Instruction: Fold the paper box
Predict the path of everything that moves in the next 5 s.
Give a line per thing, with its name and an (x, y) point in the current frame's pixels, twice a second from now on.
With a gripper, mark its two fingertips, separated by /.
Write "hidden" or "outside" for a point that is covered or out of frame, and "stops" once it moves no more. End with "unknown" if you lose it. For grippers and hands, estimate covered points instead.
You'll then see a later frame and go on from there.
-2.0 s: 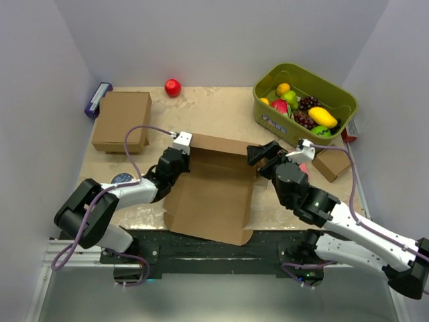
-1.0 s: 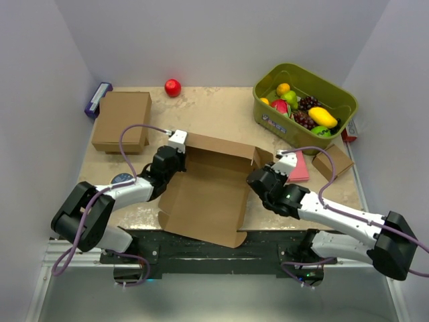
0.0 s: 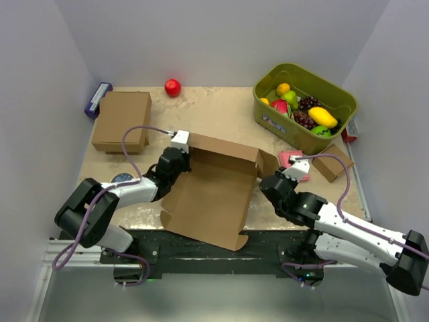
robot's left gripper: (187, 154)/(188, 154) (178, 159)/(194, 163) (169, 150)/(188, 153) (175, 138)/(190, 139) (180, 140)/(192, 141) (183, 141)/(190, 142) (184, 146)/(190, 148) (180, 151)/(192, 154) (184, 141)/(198, 151) (202, 150)/(213, 167) (200, 149)/(208, 162)
robot's right gripper: (274, 177)/(275, 177) (265, 168)/(284, 176) (247, 156)/(267, 162) (239, 148)/(256, 154) (243, 154)/(259, 161) (242, 153)/(256, 160) (242, 150)/(250, 157) (245, 150)/(249, 153) (243, 147)/(244, 148) (241, 145)/(241, 146) (240, 145)/(241, 146)

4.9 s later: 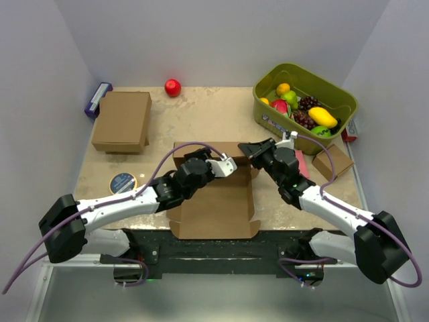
robot's left gripper: (200, 149)/(209, 163) (203, 148)/(204, 151) (203, 148)/(205, 151) (202, 148)/(203, 151) (201, 148)/(203, 151) (201, 148)/(203, 151) stops
robot's right gripper: (240, 145)/(241, 146) (246, 143)/(254, 153) (250, 163)/(260, 164) (233, 177)/(246, 178) (246, 166)/(256, 168) (251, 164)/(256, 165) (244, 164)/(247, 165) (238, 164)/(241, 165) (242, 174)/(245, 175) (248, 163)/(263, 167) (241, 187)/(243, 187)

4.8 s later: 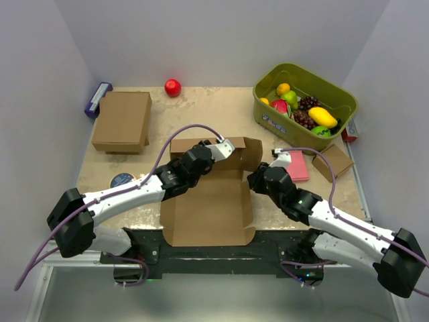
brown cardboard box with open lid: (209, 191) (210, 191) (209, 190) (209, 189) (210, 189) (210, 189) (211, 188) (210, 186) (205, 176) (199, 158) (200, 154)
robot's left gripper: (198, 147)/(200, 149) (198, 147)/(200, 149) (197, 147)/(199, 149) (196, 146)/(198, 149) (196, 147)/(198, 149) (196, 147)/(198, 149) (197, 147)/(199, 150) (196, 145)/(204, 154) (211, 147)/(223, 157) (233, 193)/(238, 199) (222, 185)/(225, 188)
robot's right gripper: (248, 177)/(252, 177) (246, 196)/(247, 196) (251, 203)/(251, 203) (244, 189)/(263, 193) (249, 173)/(265, 175) (256, 167)/(256, 167) (253, 166)/(253, 166) (255, 170)/(255, 170) stops

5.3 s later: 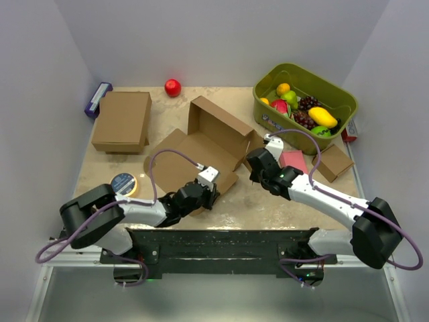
brown cardboard box with open lid: (200, 154) (202, 172) (204, 190) (202, 192) (200, 194) (197, 195) stops
robot's left gripper: (218, 190)/(220, 192) (228, 199)/(230, 200) (242, 206)/(243, 207) (238, 205)/(242, 208) (222, 177)/(236, 189) (189, 137)/(208, 149) (186, 142)/(201, 154) (189, 142)/(202, 153) (191, 143)/(200, 152) (193, 145)/(200, 152) (195, 146)/(201, 152)
robot's right gripper: (256, 171)/(256, 171) (256, 170)/(256, 170) (242, 171)/(245, 172) (231, 164)/(250, 167) (257, 145)/(277, 152) (249, 157)/(267, 161) (232, 168)/(249, 169) (230, 167)/(247, 167) (248, 154)/(263, 158) (237, 147)/(253, 151) (224, 159)/(238, 161)

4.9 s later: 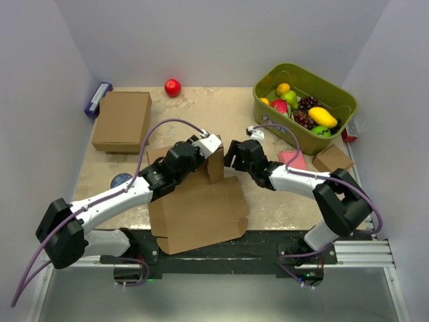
brown cardboard box with open lid: (195, 196) (197, 196) (198, 196) (199, 196) (199, 197) (199, 197) (201, 198) (203, 198) (204, 196) (204, 194) (203, 193)
robot's left gripper: (194, 146)/(201, 152) (196, 146)/(202, 153) (198, 149)/(204, 155) (199, 149)/(204, 156) (202, 150)/(206, 156) (202, 151)/(207, 157) (203, 151)/(207, 157) (204, 152)/(208, 157) (205, 151)/(209, 156) (206, 149)/(210, 153) (207, 148)/(210, 152)
robot's right gripper: (225, 157)/(240, 160) (231, 160)/(249, 164) (240, 164)/(256, 165) (231, 169)/(247, 164) (218, 169)/(233, 162) (216, 163)/(228, 157) (221, 158)/(229, 156) (226, 155)/(230, 154) (228, 153)/(231, 153) (231, 153)/(234, 153) (234, 154)/(237, 155)

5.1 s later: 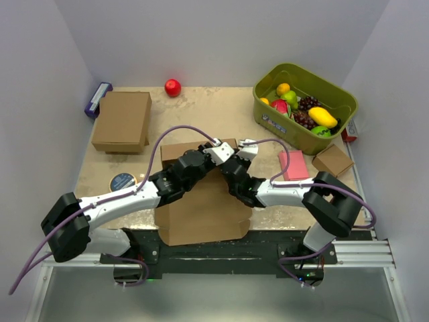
brown cardboard box with open lid: (202, 193) (204, 193) (204, 193) (204, 193) (204, 193) (202, 193) (198, 192) (205, 186) (214, 177) (217, 171) (219, 170)
robot's left gripper: (207, 148)/(210, 152) (209, 150)/(212, 153) (207, 150)/(210, 153) (206, 150)/(210, 153) (207, 150)/(210, 153) (203, 147)/(206, 150) (188, 137)/(191, 139) (177, 140)/(179, 141) (174, 143)/(174, 143) (175, 144)/(175, 144) (176, 133)/(191, 142)
robot's right gripper: (235, 154)/(237, 155) (239, 161)/(249, 163) (235, 162)/(248, 164) (234, 161)/(243, 162) (236, 160)/(237, 161) (233, 158)/(251, 160) (243, 189)/(260, 190) (248, 205)/(263, 209) (242, 208)/(256, 213) (246, 198)/(257, 203) (253, 179)/(254, 179)

